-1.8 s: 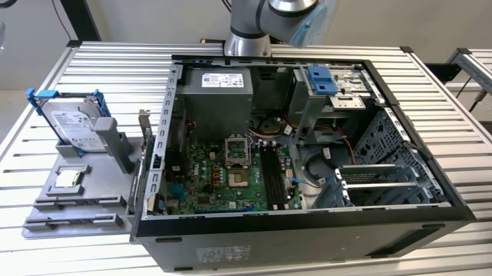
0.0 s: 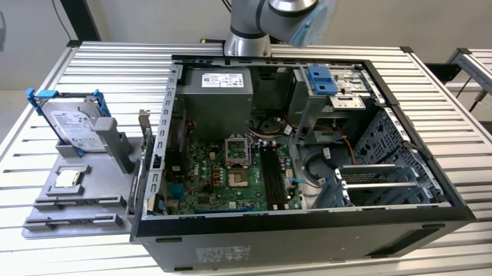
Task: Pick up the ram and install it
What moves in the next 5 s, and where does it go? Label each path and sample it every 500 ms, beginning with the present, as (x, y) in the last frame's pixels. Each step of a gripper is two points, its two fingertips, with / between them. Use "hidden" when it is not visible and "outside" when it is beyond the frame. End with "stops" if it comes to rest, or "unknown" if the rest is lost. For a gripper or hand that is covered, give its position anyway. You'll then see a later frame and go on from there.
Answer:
black two-finger gripper: outside outside outside outside outside outside outside (2, 143)/(0, 172) (7, 147)/(0, 176) (12, 151)/(0, 179) (16, 155)/(3, 183)

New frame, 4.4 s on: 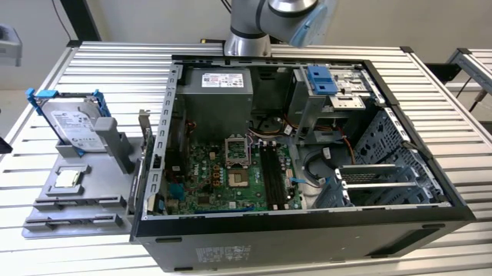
black two-finger gripper: (12, 150)/(0, 179) (15, 154)/(2, 182) (19, 157)/(5, 185) (22, 160)/(8, 187) (25, 163)/(12, 190) (28, 165)/(15, 192) (31, 168)/(18, 195) (34, 170)/(22, 197) (36, 171)/(24, 199) (38, 174)/(27, 201) (41, 176)/(31, 203)

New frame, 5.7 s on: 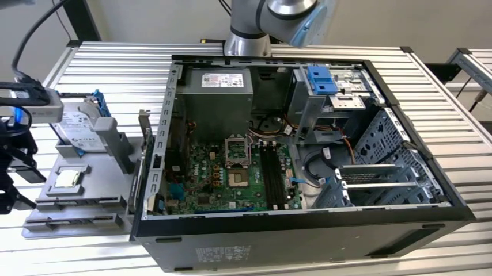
black two-finger gripper: (45, 180)/(35, 206) (47, 182)/(38, 208) (50, 185)/(41, 210) (52, 187)/(43, 212) (53, 188)/(45, 214) (55, 190)/(47, 215) (58, 193)/(50, 217) (59, 195)/(52, 220) (61, 197)/(53, 222) (63, 200)/(55, 224) (65, 202)/(57, 227)

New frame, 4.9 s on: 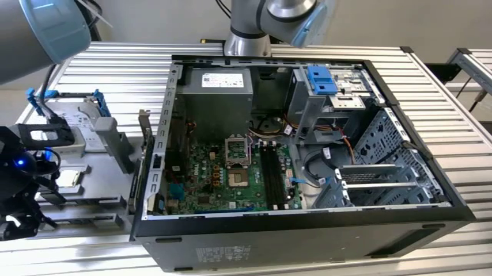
black two-finger gripper: (65, 202)/(57, 226) (67, 204)/(59, 228) (69, 206)/(61, 231) (71, 208)/(63, 232) (72, 209)/(64, 233) (73, 209)/(65, 234) (73, 209)/(65, 234) (72, 213)/(66, 230) (71, 219)/(68, 225) stops

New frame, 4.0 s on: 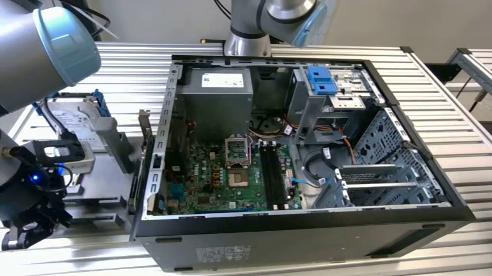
RAM stick: (71, 222) (71, 222) (70, 222) (70, 222) (70, 222) (70, 222) (69, 221) (66, 220) (62, 217) (58, 214) (54, 211)
black two-finger gripper: (71, 219)/(68, 225) (71, 219)/(68, 225) (70, 219)/(68, 225) (70, 220)/(68, 225) (70, 220)/(68, 225) (70, 220)/(68, 225) (69, 219)/(67, 224) (67, 217)/(65, 222) (63, 214)/(61, 220) (60, 212)/(58, 217) (57, 209)/(55, 215)

